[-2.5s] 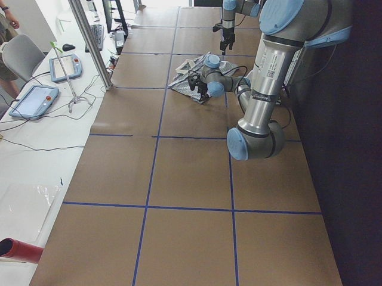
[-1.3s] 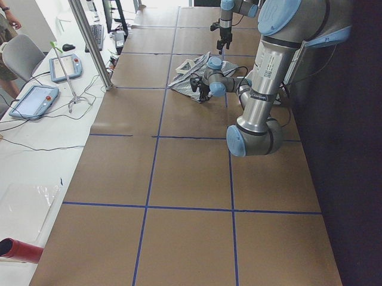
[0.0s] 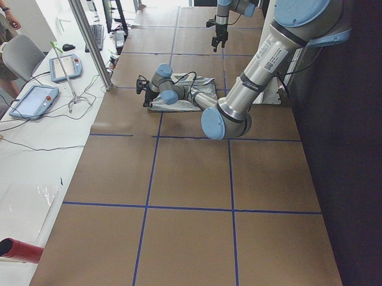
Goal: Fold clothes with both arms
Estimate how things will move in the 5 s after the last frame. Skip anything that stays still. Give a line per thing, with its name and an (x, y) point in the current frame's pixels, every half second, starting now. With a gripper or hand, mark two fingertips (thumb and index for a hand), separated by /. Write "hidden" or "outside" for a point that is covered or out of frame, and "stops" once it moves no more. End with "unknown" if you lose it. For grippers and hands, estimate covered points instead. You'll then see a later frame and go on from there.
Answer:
robot's left gripper: (145, 107)/(145, 106) (145, 102)/(145, 97) (158, 100)/(158, 94) (159, 101)/(160, 95) (160, 101)/(160, 95) (160, 101)/(160, 94) (160, 99)/(160, 93) (162, 100)/(162, 94) stops
robot's right gripper: (216, 53)/(223, 49) (207, 59)/(214, 56) (205, 73)/(209, 67) (210, 82)/(211, 74) (213, 85)/(212, 76) (211, 79)/(211, 70) (213, 72)/(212, 63) (205, 79)/(204, 70) (199, 84)/(198, 75) (197, 84)/(196, 74) (194, 76)/(193, 67)

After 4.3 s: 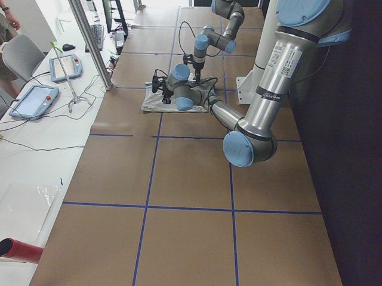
bystander's hand: (14, 27)/(18, 29) (15, 23)/(18, 26) (16, 20)/(19, 24) (18, 18)/(20, 22) (22, 20)/(25, 25) (26, 23)/(29, 28) (45, 28)/(47, 33) (62, 32)/(62, 37) stops
robot's left gripper: (164, 102)/(164, 95) (164, 102)/(164, 95) (164, 101)/(164, 95) (164, 100)/(164, 93) (165, 101)/(165, 94) (165, 101)/(165, 94) (165, 101)/(165, 94) (165, 102)/(165, 95) (167, 103)/(167, 97) (184, 100)/(182, 93) (207, 104)/(204, 96)
robot's right gripper: (198, 84)/(197, 75) (195, 80)/(194, 70) (193, 74)/(192, 65) (196, 81)/(201, 74) (201, 83)/(207, 79) (206, 83)/(212, 79) (207, 84)/(213, 80) (210, 83)/(211, 82) (208, 81)/(208, 81) stops

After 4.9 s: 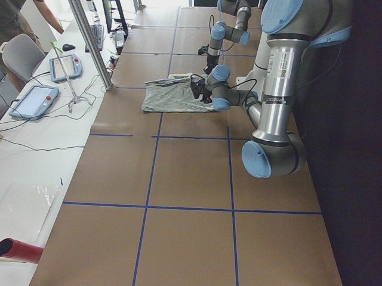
striped shirt: (180, 95) (180, 94) (180, 94) (183, 92) (187, 90) (188, 88) (182, 88) (180, 89) stops
robot's left gripper: (202, 101)/(199, 94) (214, 108)/(211, 101) (216, 111)/(213, 105) (215, 110)/(215, 109) (217, 104)/(217, 104) (219, 90)/(219, 90) (199, 82)/(199, 82) (189, 87)/(189, 87) (169, 95)/(169, 95) (148, 99)/(147, 93) (160, 94)/(160, 90)
robot's right gripper: (210, 80)/(210, 79) (210, 79)/(210, 79) (210, 79)/(211, 78) (210, 78)/(211, 78) (214, 76)/(215, 76) (221, 67)/(222, 67) (203, 60)/(204, 60) (181, 65)/(182, 64) (166, 73)/(167, 73) (153, 72)/(159, 70) (152, 67)/(162, 63)

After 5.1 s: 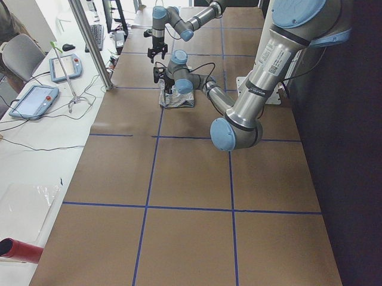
bystander's hand: outside outside outside outside (17, 11)/(14, 10) (24, 18)/(25, 19) (29, 24)/(32, 28) (18, 24)/(20, 28) (12, 24)/(14, 29) outside outside
robot's left gripper: (165, 93)/(165, 91) (185, 96)/(185, 96) (190, 103)/(190, 103) (190, 107)/(190, 107) (186, 95)/(186, 95) (180, 97)/(180, 97) (177, 102)/(177, 102) (168, 100)/(168, 100) (145, 99)/(145, 99) (141, 99)/(141, 99) (140, 111)/(140, 110)
robot's right gripper: (154, 65)/(163, 61) (156, 63)/(165, 59) (157, 62)/(166, 59) (157, 61)/(167, 58) (157, 61)/(167, 58) (159, 61)/(168, 58) (160, 60)/(169, 57) (160, 60)/(169, 57) (161, 59)/(170, 56) (161, 58)/(170, 55) (161, 41)/(167, 38)

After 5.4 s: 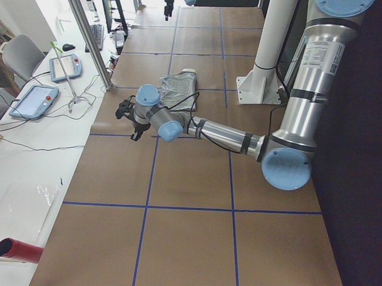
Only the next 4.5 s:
robot's left gripper: (138, 136)/(138, 136) (142, 173)/(143, 172) (173, 203)/(178, 185) (186, 210)/(189, 188) (190, 210)/(193, 189) (190, 211)/(193, 190) (189, 211)/(192, 190) (189, 210)/(192, 189) (191, 207)/(193, 185) (189, 204)/(192, 183)
robot's right gripper: (167, 24)/(170, 21) (181, 15)/(181, 11) (190, 13)/(189, 9) (193, 10)/(192, 5) stops

